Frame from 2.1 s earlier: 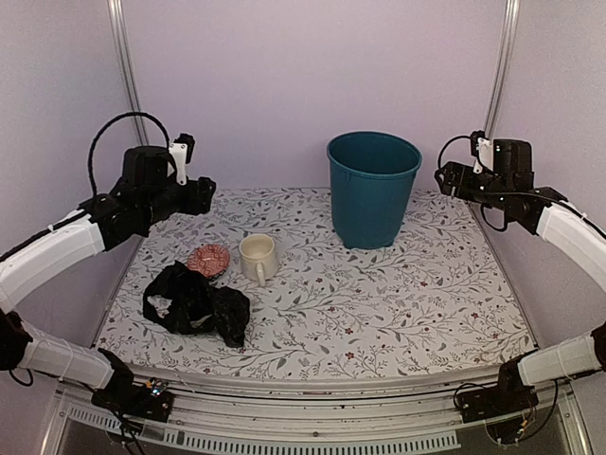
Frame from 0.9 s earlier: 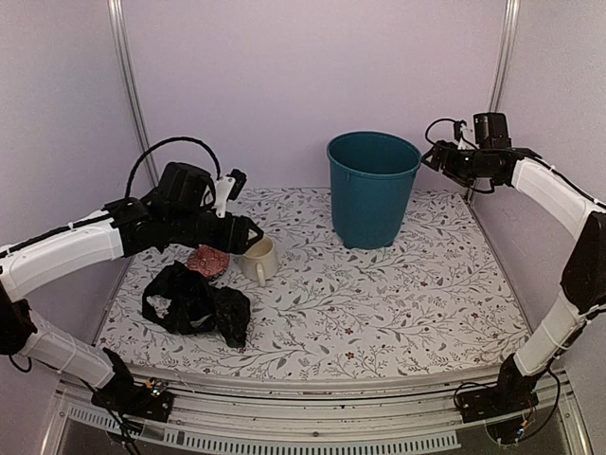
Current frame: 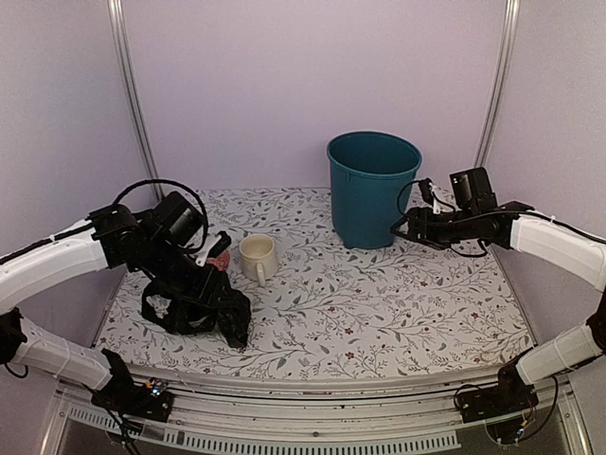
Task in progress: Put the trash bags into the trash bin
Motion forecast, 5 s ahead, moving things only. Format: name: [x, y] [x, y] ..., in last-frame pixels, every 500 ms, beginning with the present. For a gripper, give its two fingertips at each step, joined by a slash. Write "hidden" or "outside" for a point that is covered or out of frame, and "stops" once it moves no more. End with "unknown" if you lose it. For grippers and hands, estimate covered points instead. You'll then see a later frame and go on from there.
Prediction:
black trash bag: [198, 304] [243, 301] [312, 300] [333, 302] [333, 302] [335, 302] [347, 299] [356, 291] [352, 297] [347, 298] [347, 288]
robot's left gripper: [214, 300]/[235, 304] [273, 304]/[292, 308] [313, 267]/[332, 278] [259, 298]/[279, 307] [257, 324]/[276, 329] [266, 332]/[281, 336] [286, 317]/[286, 318] [296, 299]/[296, 299] [290, 301]/[301, 307] [275, 329]/[288, 333] [273, 314]/[286, 316]
robot's right gripper: [391, 230]/[409, 236] [390, 243]/[407, 248] [391, 246]/[409, 251] [381, 242]/[391, 244] [362, 253]/[369, 254] [362, 274]/[367, 276] [393, 285]/[399, 287] [390, 233]/[401, 236] [377, 279]/[384, 281] [377, 293]/[383, 295] [375, 289]/[381, 292]

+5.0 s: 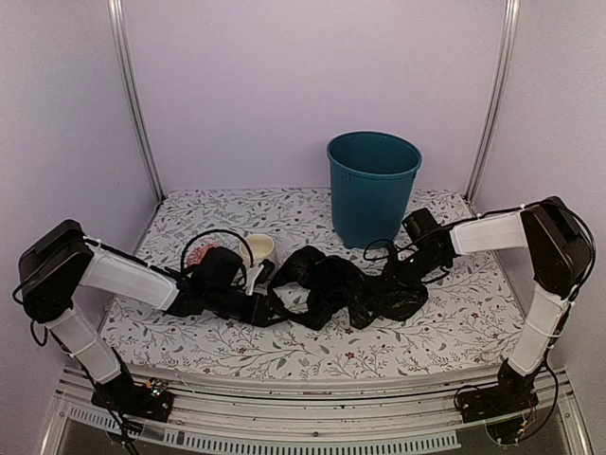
black trash bag: [347, 288] [347, 289] [347, 289] [348, 283] [348, 282] [349, 282] [349, 282] [350, 274] [351, 260] [326, 251] [315, 244]
robot's left gripper: [273, 314]/[286, 316] [267, 295]/[284, 295] [273, 309]/[275, 309] [274, 285]/[274, 285] [274, 288]/[274, 288] [278, 285]/[278, 285] [281, 286]/[281, 286] [281, 284]/[282, 284] [281, 258]/[282, 258] [248, 153]/[248, 153] [246, 253]/[246, 253]
robot's right gripper: [375, 289]/[381, 292] [375, 289]/[382, 292] [377, 287]/[384, 289] [391, 229]/[407, 233] [397, 262]/[412, 268] [384, 269]/[397, 276] [365, 285]/[377, 293] [360, 276]/[364, 280] [365, 227]/[366, 228] [372, 146]/[373, 146] [375, 225]/[376, 225]

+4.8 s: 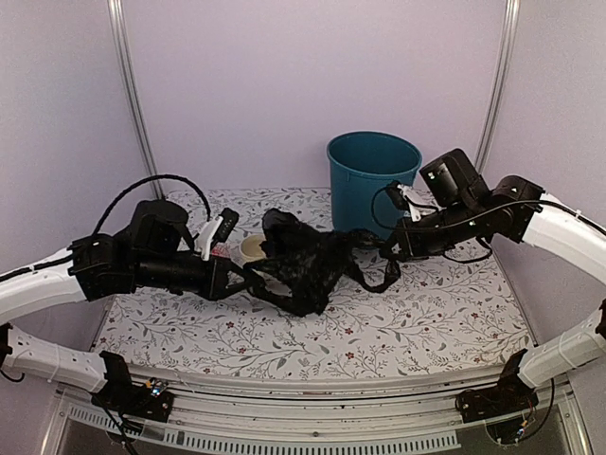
black trash bag: [312, 264] [318, 215] [301, 172] [284, 227] [306, 227] [305, 226] [275, 213] [266, 203] [300, 207] [301, 200] [287, 151]
robot's left gripper: [253, 279]/[253, 279] [251, 180]/[251, 180] [250, 43]/[250, 43] [244, 288]/[244, 288] [229, 172]/[230, 172] [241, 200]/[241, 199] [178, 43]/[178, 43] [218, 257]/[219, 257] [224, 185]/[225, 185] [242, 183]/[243, 183] [169, 20]/[169, 20]
robot's right gripper: [380, 253]/[380, 253] [328, 120]/[328, 120] [328, 64]/[328, 64] [357, 290]/[358, 290] [355, 120]/[356, 120] [348, 179]/[348, 179] [329, 61]/[330, 61] [356, 288]/[356, 288] [341, 143]/[341, 143] [353, 168]/[354, 168] [348, 48]/[348, 48]

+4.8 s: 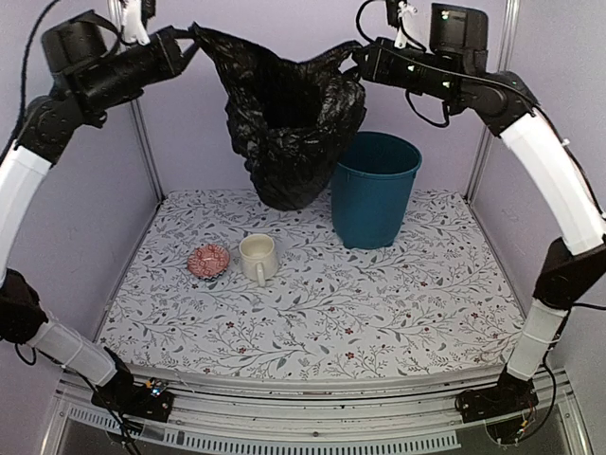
black trash bag: [291, 121] [279, 211] [287, 218] [300, 196] [287, 136] [272, 130] [285, 228] [304, 224] [284, 113] [279, 133] [319, 252]
robot's left gripper: [205, 39]/[206, 39] [245, 290]/[245, 290] [228, 166]/[228, 166] [244, 185]/[244, 185] [228, 50]/[228, 50] [260, 228]/[260, 228] [210, 86]/[210, 86] [244, 158]/[244, 158] [215, 48]/[215, 48] [256, 243]/[256, 243] [219, 157]/[219, 157]
robot's right gripper: [350, 57]/[351, 57] [349, 236]/[350, 236] [371, 99]/[371, 99] [363, 149]/[363, 149] [354, 63]/[354, 63] [348, 192]/[348, 192] [369, 60]/[369, 60] [354, 147]/[354, 147] [370, 43]/[370, 43] [359, 172]/[359, 172] [389, 99]/[389, 99]

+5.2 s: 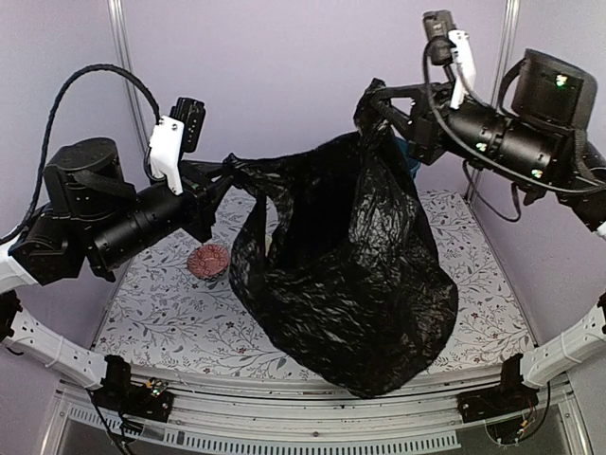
black trash bag: [344, 264] [305, 295] [255, 37] [230, 208] [291, 284] [293, 230] [278, 163] [276, 238] [295, 301] [309, 307] [292, 265]
robot's left gripper: [235, 168]/[236, 168] [228, 186]/[228, 186] outside [241, 297]/[241, 297] [234, 235]/[235, 235] [229, 205]/[230, 205] [197, 37]/[197, 37] [246, 250]/[246, 250] [250, 254]/[250, 255] [218, 215]/[218, 215] [196, 188]/[196, 188]
robot's right gripper: [371, 97]/[371, 97] [358, 164]/[358, 164] outside [338, 251]/[338, 250] [357, 184]/[357, 183] [363, 181]/[363, 181] [360, 33]/[360, 33] [333, 169]/[333, 169] [360, 169]/[360, 169] [329, 195]/[330, 195] [338, 148]/[338, 148]

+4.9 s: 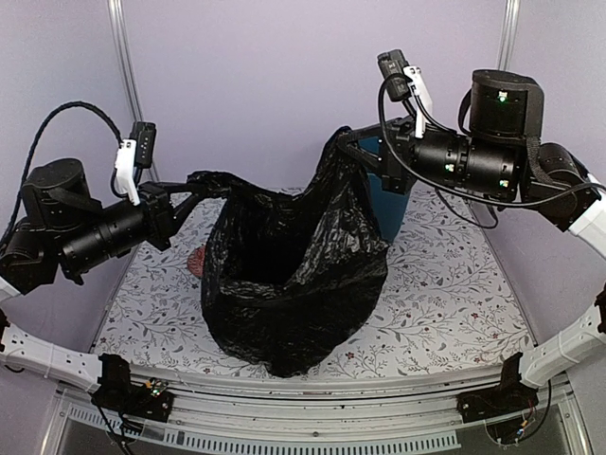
black trash bag: [294, 264] [284, 266] [279, 264] [288, 260] [279, 255] [266, 250] [264, 249] [258, 252] [257, 253] [257, 254] [243, 220]
teal trash bin: [373, 190] [373, 190] [373, 190] [373, 190] [373, 190] [373, 190] [373, 190] [373, 190] [373, 190] [370, 186] [372, 210]
robot's left gripper: [203, 189]/[203, 189] [147, 184]/[170, 186] [239, 175]/[263, 188] [300, 179]/[322, 191] [275, 174]/[276, 174] [273, 172]/[273, 172] [280, 177]/[280, 177] [266, 174]/[267, 174] [261, 174]/[262, 174] [262, 174]/[262, 174] [226, 96]/[226, 96]
robot's right gripper: [340, 140]/[340, 140] [325, 153]/[326, 153] [287, 137]/[288, 137] [284, 136]/[284, 136] [325, 135]/[347, 134] [420, 137]/[444, 151] [417, 155]/[438, 170] [411, 156]/[426, 167] [416, 163]/[421, 168] [417, 165]/[419, 167] [423, 176]/[424, 177]

